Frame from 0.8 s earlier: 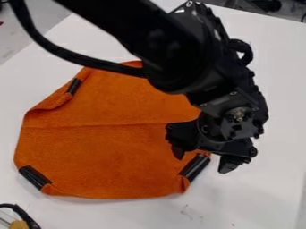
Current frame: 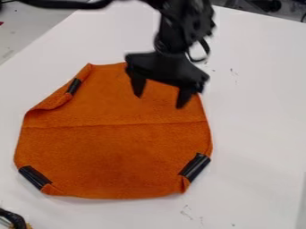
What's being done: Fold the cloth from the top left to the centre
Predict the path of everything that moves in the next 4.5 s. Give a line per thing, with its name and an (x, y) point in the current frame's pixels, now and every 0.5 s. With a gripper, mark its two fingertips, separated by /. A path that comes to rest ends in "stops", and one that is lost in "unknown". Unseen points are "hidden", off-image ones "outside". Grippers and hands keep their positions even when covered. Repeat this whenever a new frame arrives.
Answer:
orange cloth: (116, 135) (116, 135) (116, 135) (116, 135) (116, 135) (112, 134) (124, 145) (127, 148) (129, 150) (129, 150)
black robot gripper: (139, 97)/(179, 108) (101, 77)/(135, 88) (69, 71)/(99, 80) (64, 84)/(88, 90) (73, 90)/(79, 91) (77, 77)/(83, 77) (113, 104)/(120, 105) (126, 119)/(139, 122) (131, 125)/(155, 131) (126, 120)/(162, 131)

